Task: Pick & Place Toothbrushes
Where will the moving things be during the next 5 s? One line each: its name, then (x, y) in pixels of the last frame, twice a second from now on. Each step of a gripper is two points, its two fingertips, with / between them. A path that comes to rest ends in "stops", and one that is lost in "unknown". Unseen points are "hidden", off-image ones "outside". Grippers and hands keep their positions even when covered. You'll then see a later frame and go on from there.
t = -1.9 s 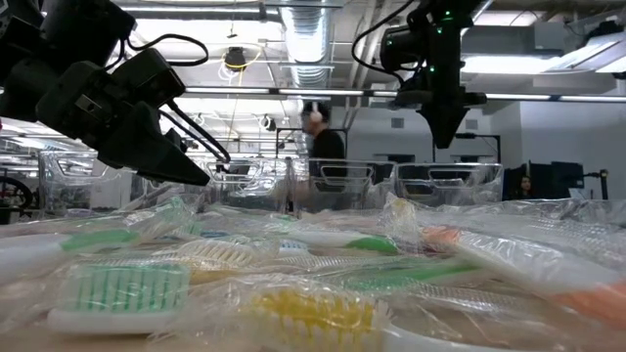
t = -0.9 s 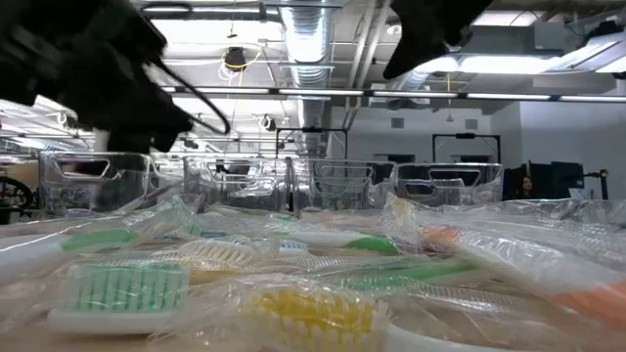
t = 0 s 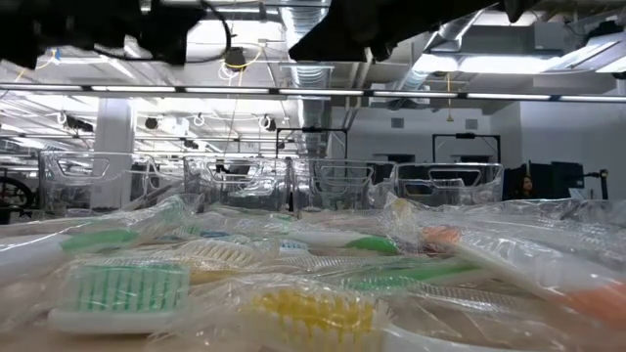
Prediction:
dark wrapped toothbrush: hidden hidden hidden hidden hidden hidden hidden hidden (114, 100) (120, 125) (112, 158)
robot's left gripper: (203, 7)/outside outside (146, 127)/(124, 125) (120, 196)/(106, 204) (95, 233)/(82, 240) (86, 236)/(84, 237) (132, 144)/(132, 144) (147, 72)/(147, 72) (103, 96)/(103, 96) (111, 118)/(111, 118) (109, 153)/(109, 153)
robot's right gripper: (291, 55)/(294, 56) (290, 50)/(293, 51) (303, 14)/(304, 13) (306, 27)/(307, 27) (305, 26)/(306, 27) (306, 37)/(307, 37) (297, 19)/(298, 20) (296, 17)/(297, 18) (295, 21)/(296, 22) (291, 35)/(292, 36) (292, 39)/(293, 40)

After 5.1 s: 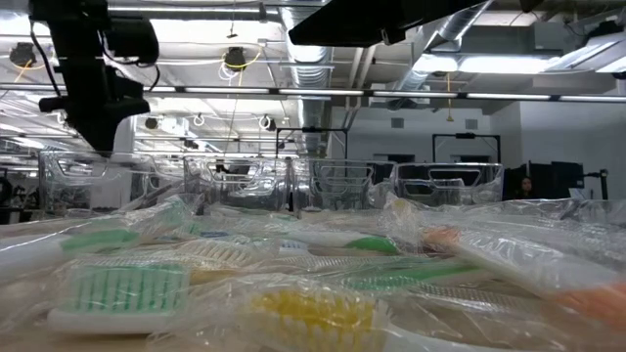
dark wrapped toothbrush: (110, 164) (105, 199) (104, 206) stops
green and white wrapped toothbrush: (301, 237) (301, 237) (301, 237) (301, 237) (301, 237) (301, 237) (301, 236) (300, 234) (294, 179) (273, 48) (251, 111)
robot's left gripper: (105, 158)/(106, 158) (101, 165)/(111, 167) (168, 107)/(172, 101) (213, 27)/(196, 17) (204, 143)/(179, 141) (199, 199)/(172, 193) (206, 217)/(180, 212) (204, 228)/(194, 225) (230, 176)/(230, 176) (238, 40)/(238, 40) (239, 123)/(239, 123)
robot's right gripper: (292, 39)/(293, 40) (293, 42)/(294, 44) (322, 31)/(323, 30) outside (361, 1)/outside (359, 3)/(361, 2) outside stops

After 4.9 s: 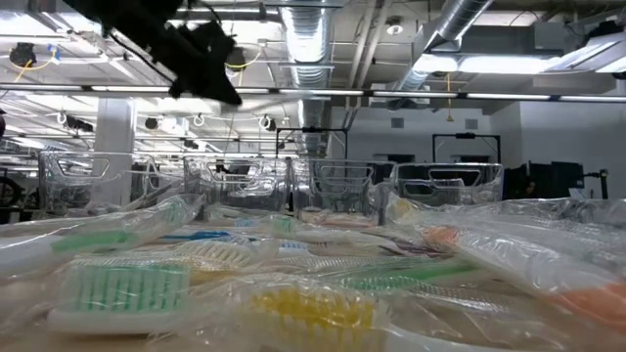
green and white wrapped toothbrush: (252, 103) (247, 142) (241, 182) (238, 205) stops
robot's left gripper: (239, 105)/(239, 105) (229, 167)/(229, 167) (227, 175)/(230, 175) (238, 115)/(243, 111) (241, 74)/(241, 67) (248, 104)/(248, 98) (246, 104)/(247, 97) (241, 100)/(240, 93) (240, 101)/(239, 94) (228, 124)/(226, 118) (226, 129)/(224, 124)
robot's right gripper: outside outside outside (370, 36)/(372, 33) (390, 74)/(392, 72) (393, 84)/(395, 81) (416, 115)/(412, 111) (565, 155)/(554, 146) outside outside outside

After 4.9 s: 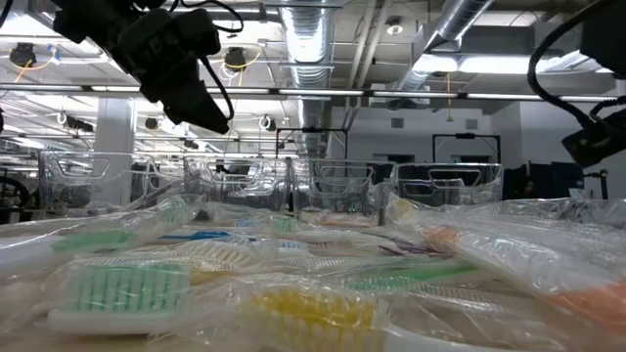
orange and white wrapped toothbrush: hidden hidden hidden (611, 200) (520, 139) (443, 142) (366, 146) (344, 185) (340, 206) stops
robot's left gripper: (225, 130)/(223, 124) (226, 128)/(224, 123) (227, 128)/(225, 122) (227, 128)/(225, 123) (226, 129)/(224, 123) (225, 130)/(223, 124) (214, 148)/(211, 143) (206, 162)/(203, 159) (205, 162)/(203, 159) (205, 163)/(202, 159) (220, 148)/(215, 146)
robot's right gripper: outside outside outside outside (460, 121)/(459, 122) (349, 40)/(349, 41) (324, 111)/(326, 112) (322, 131)/(327, 134) (331, 89)/(339, 100) (507, 28)/(518, 47) outside

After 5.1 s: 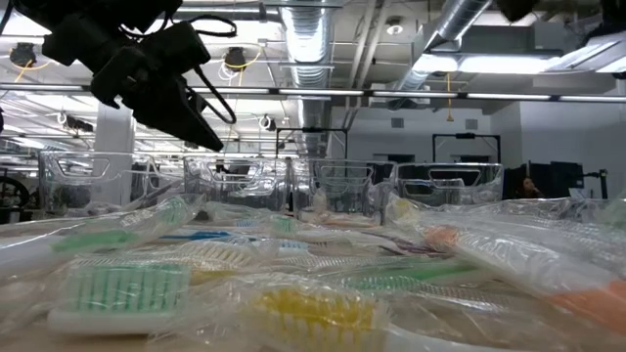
pale blue wrapped toothbrush: (572, 225) (572, 225) (572, 225) (571, 182) (569, 127) (554, 91) (485, 123) (429, 158) (433, 197) (435, 204) (435, 204)
robot's left gripper: (219, 148)/(214, 147) (187, 191)/(179, 193) (203, 173)/(196, 174) (227, 137)/(222, 133) (211, 160)/(205, 158) (203, 170)/(199, 166) (206, 165)/(201, 161) (205, 166)/(201, 162) (205, 166)/(201, 162) (196, 178)/(191, 174) (199, 173)/(195, 168)
robot's right gripper: outside (576, 201)/(619, 192) outside outside outside (477, 73)/(478, 73) (412, 83)/(412, 83) (411, 145)/(411, 145) (407, 154)/(415, 153) (404, 93)/(420, 98) (477, 90)/(477, 97)

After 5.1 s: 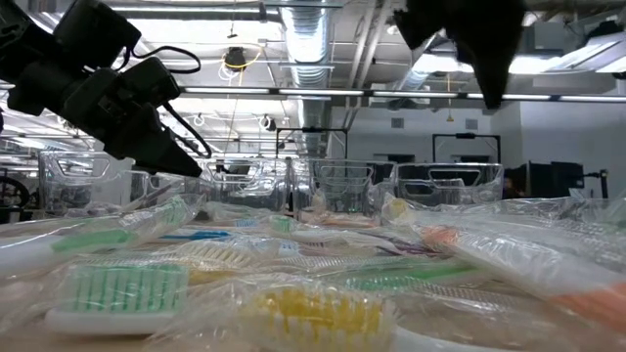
purple and white wrapped toothbrush: hidden hidden hidden hidden (458, 221) (290, 98) (264, 41) (261, 42) (257, 42) (247, 43) (230, 51)
robot's left gripper: (199, 173)/(195, 168) (200, 172)/(195, 167) (199, 173)/(194, 169) (199, 174)/(194, 169) (201, 169)/(196, 165) (221, 121)/(215, 114) (219, 24)/(209, 15) (226, 32)/(206, 12) (236, 19)/outside (238, 2)/outside outside
robot's right gripper: (496, 105)/(494, 110) (540, 204)/(535, 201) (540, 257)/(538, 252) (513, 260)/(514, 255) (438, 247)/(439, 247) (291, 105)/(291, 105) (247, 25)/(248, 26) (246, 27)/(247, 28) (245, 33)/(245, 34) (244, 40)/(245, 41) (246, 45)/(259, 57)

